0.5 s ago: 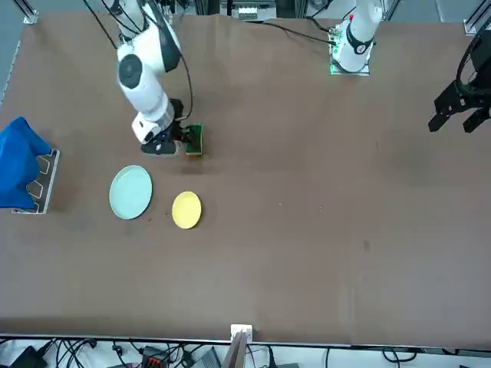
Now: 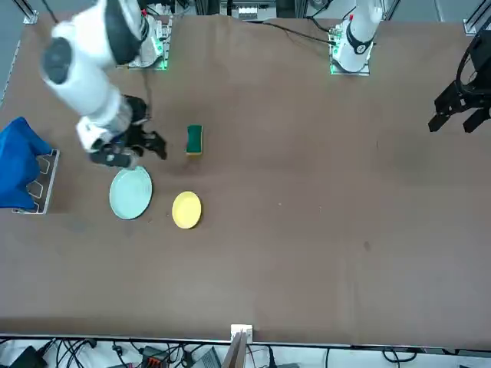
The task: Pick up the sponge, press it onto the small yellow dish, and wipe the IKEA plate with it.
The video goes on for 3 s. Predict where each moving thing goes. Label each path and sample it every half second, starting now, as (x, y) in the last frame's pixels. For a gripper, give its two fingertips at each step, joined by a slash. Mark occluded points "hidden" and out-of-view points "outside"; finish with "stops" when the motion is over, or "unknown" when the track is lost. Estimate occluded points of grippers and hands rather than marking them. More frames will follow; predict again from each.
left gripper: (164, 158)/(140, 155) (115, 161)/(87, 158) (67, 163)/(34, 161) (62, 159)/(29, 157) (69, 154)/(37, 152) stops

